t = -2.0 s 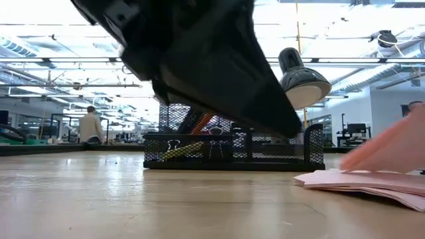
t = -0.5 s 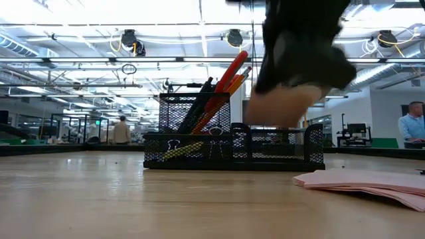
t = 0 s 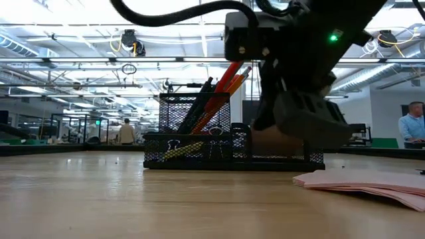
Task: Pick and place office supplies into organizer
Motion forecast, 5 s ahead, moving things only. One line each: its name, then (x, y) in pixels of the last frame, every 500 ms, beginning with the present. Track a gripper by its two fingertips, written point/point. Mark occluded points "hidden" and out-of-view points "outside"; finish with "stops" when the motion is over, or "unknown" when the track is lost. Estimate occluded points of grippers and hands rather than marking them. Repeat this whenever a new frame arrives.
pink sticky note: (276, 138) (276, 146) (276, 153) (276, 157) (276, 161) stops
pink sticky note: (369, 179) (369, 179) (369, 179) (369, 179) (369, 179) (369, 179) (369, 179) (361, 176) (359, 159) (361, 138) (362, 117)
pink sticky note pad: (373, 188) (373, 188) (373, 188) (373, 188) (373, 188) (373, 188) (373, 188) (360, 184) (355, 182) (352, 181) (349, 180)
robot's left gripper: outside outside outside outside outside outside (103, 3)/(102, 2) (156, 71)/(155, 71) (160, 88)/(159, 87) (155, 88)/(155, 88) (151, 87)/(151, 87)
robot's right gripper: (260, 120)/(260, 120) (249, 131)/(249, 131) (257, 139)/(257, 138) (261, 147)/(260, 140) (261, 144)/(259, 130) (333, 83)/(306, 75) outside outside/(373, 149) (377, 199)/(355, 178) (384, 162)/(384, 162) (384, 92)/(384, 92)

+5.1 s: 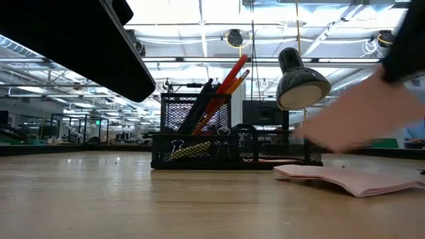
pink sticky note: (276, 161) (276, 161) (276, 161) (276, 161) (278, 160) (283, 159) (285, 159) (286, 159) (290, 159) (300, 160) (306, 161)
pink sticky note: (362, 113) (332, 118) (303, 123) (273, 128) (276, 149) (283, 157) (285, 157) (286, 157) (290, 158) (300, 159) (305, 159)
black mesh desk organizer: (232, 139) (232, 139) (232, 139) (232, 139) (236, 139) (241, 139) (243, 139) (244, 139) (248, 139) (257, 139) (261, 139)
robot's left gripper: (151, 87)/(150, 87) (116, 77)/(115, 77) (69, 66)/(67, 65) (71, 68)/(68, 68) (64, 66)/(62, 66) (65, 69)/(63, 69) (66, 70)/(63, 69) stops
robot's right gripper: (381, 77)/(381, 77) (296, 49)/(296, 49) (273, 90)/(273, 90) (263, 112)/(263, 112) (268, 136)/(268, 136) (277, 156)/(274, 151) (278, 126)/(273, 114) (298, 92)/(296, 90) (312, 133)/(312, 133) (319, 139)/(319, 139) (304, 117)/(302, 114)

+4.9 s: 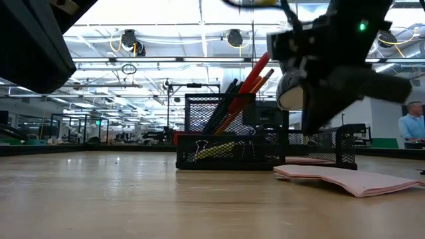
pink sticky note pad: (349, 180) (349, 180) (351, 182) (363, 191) (373, 197) (376, 185) (379, 173) (382, 164) (386, 157) (388, 149) (391, 120)
robot's left gripper: (65, 73)/(62, 72) (51, 30)/(47, 28) (189, 58)/(188, 57) (195, 62)/(195, 62) (241, 175)/(241, 176) (269, 179)/(269, 179) (286, 177)/(286, 178) (312, 182)/(313, 182) (313, 186)/(315, 186) (314, 186)/(315, 186) (308, 189)/(309, 190)
robot's right gripper: (309, 130)/(308, 129) (338, 57)/(315, 56) (347, 134)/(331, 124) (345, 180)/(344, 179) (381, 146)/(380, 146) outside outside outside/(417, 186) (413, 189)/(381, 161) (404, 180)/(372, 154) (406, 162)/(381, 143)

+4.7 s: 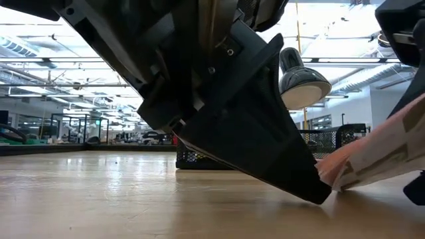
pink sticky note: (306, 161) (306, 161) (306, 161) (306, 161) (306, 161) (306, 161) (310, 161) (316, 161) (323, 161) stops
pink sticky note: (305, 159) (305, 159) (305, 159) (305, 159) (305, 159) (305, 159) (309, 159) (315, 160) (321, 160) stops
pink sticky note pad: (388, 147) (393, 102) (398, 56) (329, 58) (302, 92) (301, 111) (304, 124) (310, 133) (316, 143) stops
black mesh desk organizer: (261, 139) (261, 139) (261, 139) (261, 139) (261, 139) (261, 139) (265, 139) (273, 139) (280, 139) stops
robot's left gripper: (318, 185)/(319, 185) (307, 190)/(308, 190) (274, 209)/(275, 210) outside outside stops
robot's right gripper: (396, 172)/(367, 148) outside (413, 60)/(412, 59) (327, 68)/(327, 67) (300, 97)/(300, 97) (294, 105)/(294, 105) (307, 126)/(307, 126) (303, 140)/(303, 139) (310, 149)/(310, 149) (315, 157)/(310, 146) (314, 131)/(307, 118)

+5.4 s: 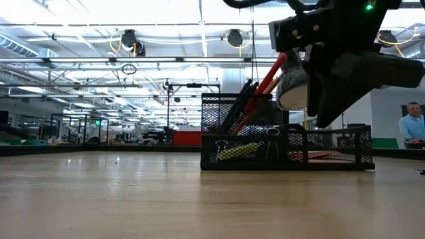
robot's left gripper: outside outside outside outside outside (159, 48)/(159, 48) (128, 39)/(128, 39) (110, 26)/(110, 26) (94, 15)/(93, 15) (103, 37)/(103, 36) outside
robot's right gripper: (320, 120)/(313, 110) (315, 101)/(314, 100) (315, 78)/(315, 78) (278, 46)/(278, 46) (286, 13)/(286, 13) (301, 60)/(301, 60) (310, 56)/(310, 56) (314, 53)/(314, 53) (324, 38)/(324, 38) (316, 58)/(316, 58) (318, 67)/(318, 67)

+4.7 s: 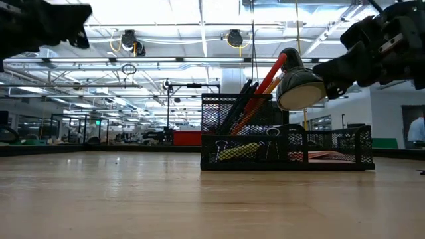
robot's left gripper: (93, 11)/(93, 11) (90, 11)/(89, 11) (97, 28)/(97, 28) (98, 31)/(98, 31) (101, 51)/(100, 51) (93, 53)/(93, 53) (92, 59)/(92, 59) stops
robot's right gripper: (318, 73)/(318, 73) (323, 45)/(323, 45) (333, 30)/(333, 30) (342, 30)/(342, 30) (353, 28)/(353, 28) (356, 37)/(356, 37) (365, 35)/(365, 35) (365, 32)/(365, 32) (359, 34)/(359, 34) (359, 21)/(359, 21) (359, 21)/(359, 21)

